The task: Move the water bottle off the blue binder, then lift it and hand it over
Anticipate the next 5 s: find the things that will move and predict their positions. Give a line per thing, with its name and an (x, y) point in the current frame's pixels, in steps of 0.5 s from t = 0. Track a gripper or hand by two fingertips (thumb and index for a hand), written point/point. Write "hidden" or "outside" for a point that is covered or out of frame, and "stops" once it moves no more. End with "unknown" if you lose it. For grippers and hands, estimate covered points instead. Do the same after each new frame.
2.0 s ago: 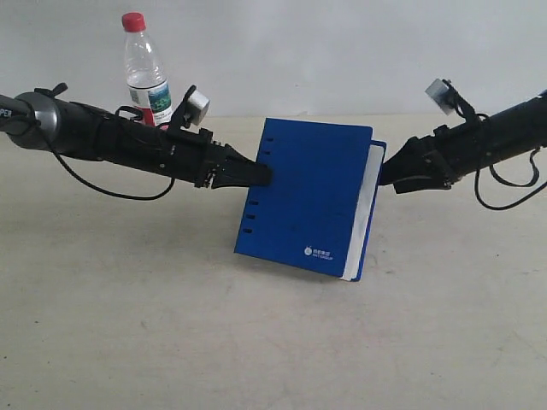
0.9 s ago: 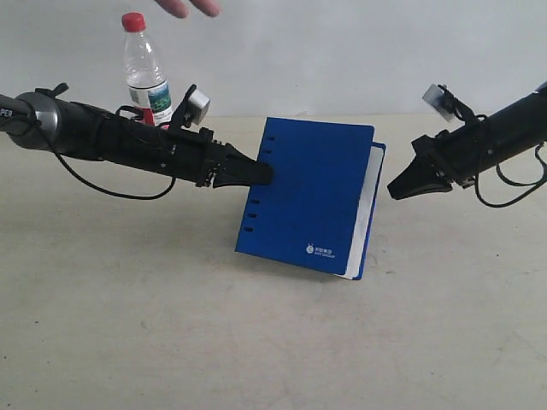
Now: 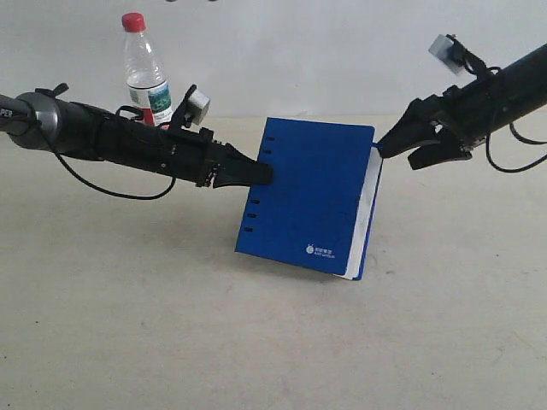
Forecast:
blue binder: (309, 197) (309, 196) (306, 196) (303, 194) (299, 192) (297, 190) (306, 157) (323, 111) (323, 86) (297, 61) (271, 41)
robot's left gripper: (270, 179)/(273, 178) (270, 179)/(273, 178) (266, 180)/(269, 179) (265, 179)/(268, 178) (245, 169)/(256, 162) (237, 140)/(239, 139) (162, 51)/(165, 52) outside outside outside outside
robot's right gripper: (380, 152)/(407, 164) (340, 166)/(363, 173) (341, 164)/(352, 169) (341, 162)/(343, 163) (337, 159)/(339, 159) (335, 157)/(337, 158) (340, 125)/(341, 125) (363, 48)/(364, 48) (311, 131)/(313, 130) outside outside

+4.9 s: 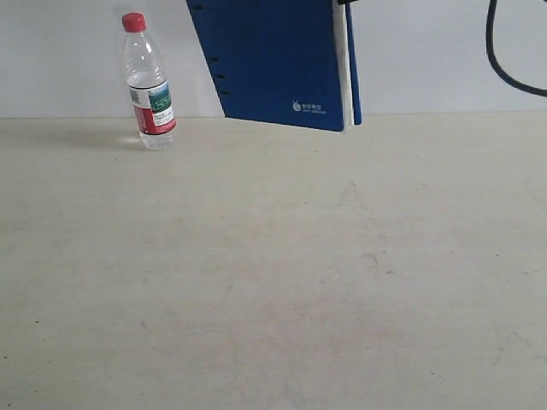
blue binder: (276, 44) (252, 32) (181, 56) (173, 52) (175, 45) (145, 45) (175, 50) (180, 80) (185, 106) (163, 86) (168, 84)
human hand: outside outside (167, 2)/(175, 0) outside outside outside outside outside (174, 51)/(175, 22) (127, 10)/(137, 0) (135, 10)/(144, 5)

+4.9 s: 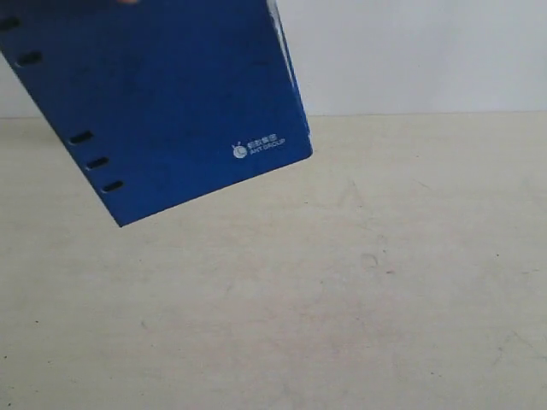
blue binder: (168, 78) (163, 124) (150, 99) (157, 102) (138, 76) (127, 39) (131, 65) (127, 127) (152, 122) (160, 115) (126, 105)
human hand: (132, 1)/(141, 0) (160, 70)/(162, 36) (141, 41)/(142, 16) (141, 35)/(142, 7) outside outside outside (107, 87)/(113, 41) (142, 76)/(144, 32) (148, 62)/(150, 21) (108, 51)/(112, 12)

